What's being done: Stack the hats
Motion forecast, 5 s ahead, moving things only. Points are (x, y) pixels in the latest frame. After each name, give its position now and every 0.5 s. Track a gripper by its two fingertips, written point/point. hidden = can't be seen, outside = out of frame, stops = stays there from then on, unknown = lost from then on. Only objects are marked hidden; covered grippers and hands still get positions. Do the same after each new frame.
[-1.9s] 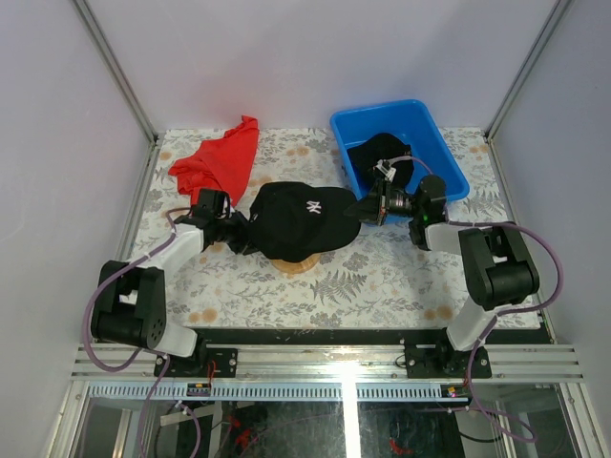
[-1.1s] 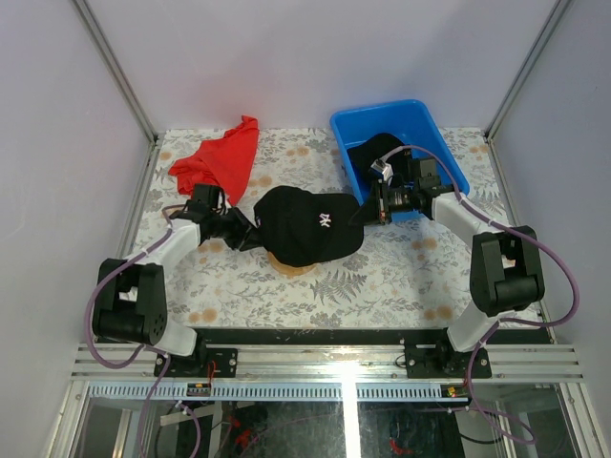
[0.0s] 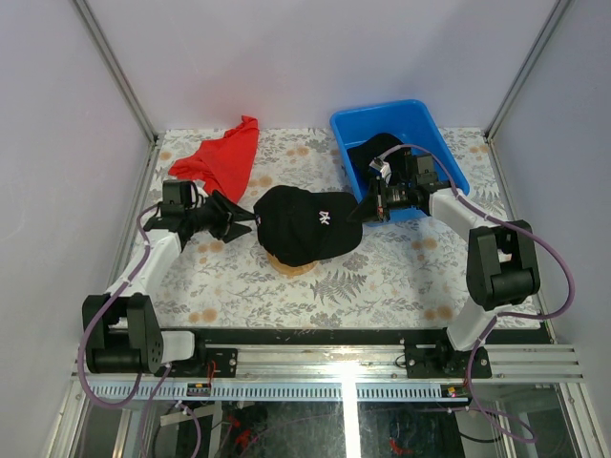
black cap with gold logo: (381, 161) (381, 161) (381, 161) (381, 161) (381, 161) (381, 161) (381, 161) (381, 162) (383, 163) (381, 163) (399, 164)
robot's left gripper: (252, 227)/(257, 216) (265, 232)/(271, 223) (265, 233)/(267, 230) (268, 238)/(270, 236) (269, 243)/(271, 240) (263, 238)/(268, 233) (260, 232)/(267, 224) (245, 223)/(253, 212) (236, 206)/(245, 194) (235, 206)/(243, 193) (232, 183)/(238, 172)
robot's right gripper: (347, 221)/(347, 221) (346, 221)/(346, 221) (346, 221)/(346, 221) (345, 223)/(345, 223) (345, 224)/(350, 229) (349, 205)/(361, 210) (351, 195)/(364, 199) (353, 170)/(374, 177) (366, 157)/(394, 163) (366, 163)/(387, 169) (391, 160)/(396, 162)

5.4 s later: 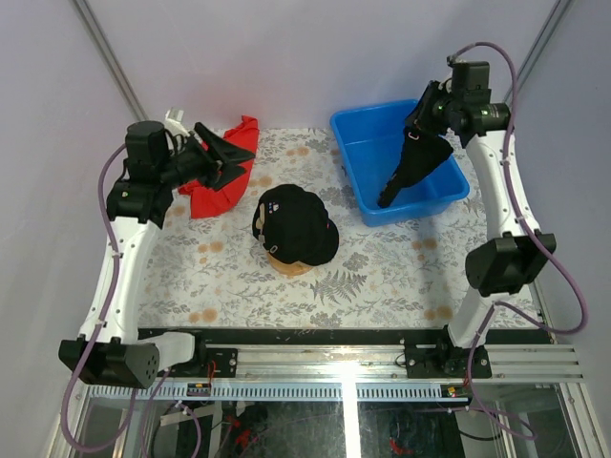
black cap with gold logo: (417, 164) (393, 149) (392, 155) (392, 159) (393, 164) (336, 121) (312, 65) (314, 71) (315, 81) (317, 92) (319, 103)
robot's left gripper: (246, 167)/(253, 154) (308, 156)/(319, 144) (350, 171)/(375, 179) (354, 166)/(383, 180) (387, 178)/(389, 178) (328, 133)/(329, 133) (328, 82)/(329, 81) (330, 84)/(331, 84) (328, 93)/(329, 92) (324, 95)/(327, 93) (263, 122)/(269, 111)
robot's right gripper: (405, 122)/(410, 125) (391, 108)/(395, 111) (391, 102)/(395, 106) (387, 114)/(389, 118) (387, 111)/(389, 115) (402, 84)/(416, 101) (380, 115)/(378, 143) (370, 106)/(363, 129) (360, 111)/(358, 118) (363, 105)/(363, 105) (371, 114)/(371, 114)

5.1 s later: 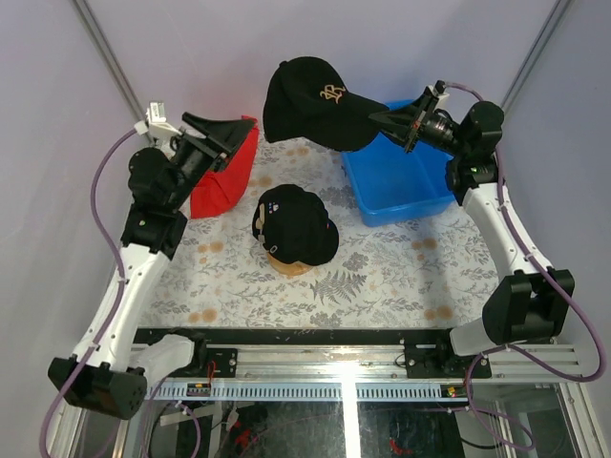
black cap with gold logo: (319, 105) (305, 129) (289, 153) (284, 166) (277, 187) (280, 199) (291, 207) (297, 214) (304, 230) (305, 236) (304, 235)
robot's left gripper: (247, 132)/(253, 120) (235, 204)/(236, 187) (244, 225)/(247, 211) (253, 237)/(262, 225) (254, 234)/(259, 227) (256, 232)/(259, 228) (258, 232)/(260, 229) (259, 232)/(262, 229) (261, 231)/(263, 228) (260, 239)/(262, 236) (251, 240)/(253, 237)
robot's right gripper: (369, 118)/(369, 118) (345, 142)/(345, 142) (336, 158)/(336, 158) (337, 163)/(337, 163) (328, 180)/(328, 180) (325, 203)/(325, 203) (337, 208)/(337, 208) (342, 214)/(342, 214) (350, 239)/(350, 239) stops

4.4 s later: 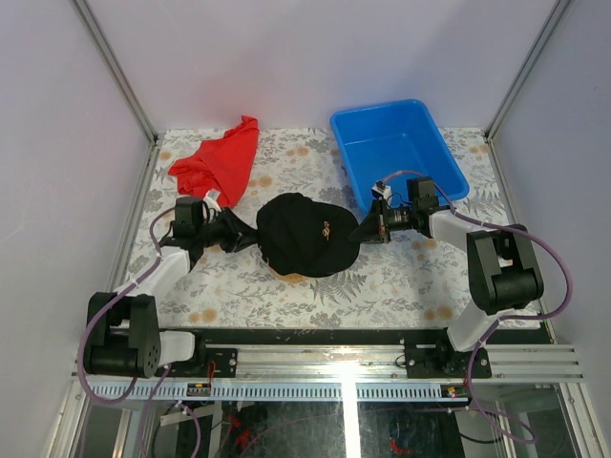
robot's left gripper: (261, 236)/(263, 234) (255, 242)/(256, 239) (243, 230)/(248, 220) (254, 239)/(261, 230) (267, 237)/(269, 235) (266, 247)/(268, 245) (267, 248)/(269, 247) (264, 242)/(267, 241) stops
robot's right gripper: (349, 240)/(349, 240) (347, 237)/(347, 237) (347, 236)/(347, 236) (347, 236)/(347, 236) (347, 235)/(348, 236) (346, 229)/(351, 234) (348, 228)/(358, 235) (375, 237)/(375, 237) (377, 213)/(377, 213) (370, 205)/(383, 216) (358, 217)/(364, 233)

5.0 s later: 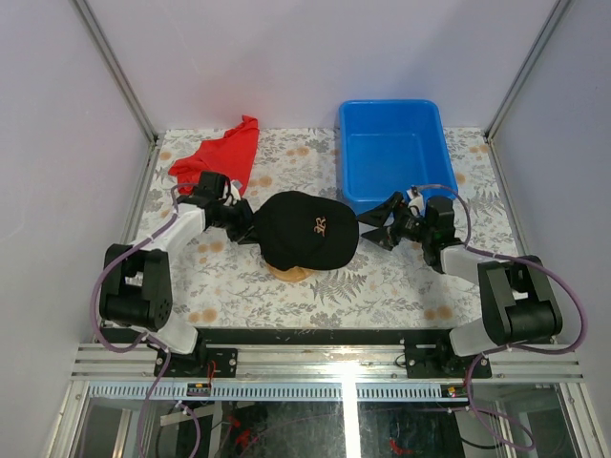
black cap with gold logo: (305, 231) (302, 231) (299, 232) (294, 234) (289, 236) stops
robot's left gripper: (264, 239)/(267, 237) (264, 239)/(268, 236) (250, 234)/(261, 225) (238, 217)/(247, 206) (189, 216)/(210, 192) (148, 199)/(171, 169) (166, 265)/(193, 244) (165, 264)/(195, 250) (174, 250)/(206, 243) (180, 248)/(212, 244) (179, 245)/(212, 242)
robot's right gripper: (356, 217)/(362, 233) (344, 227)/(346, 232) (341, 229)/(348, 240) (353, 226)/(364, 238) (369, 217)/(388, 229) (392, 227)/(421, 235) (394, 235)/(423, 241) (397, 240)/(427, 245) (408, 237)/(440, 243) (425, 236)/(459, 242) (427, 261)/(460, 265)

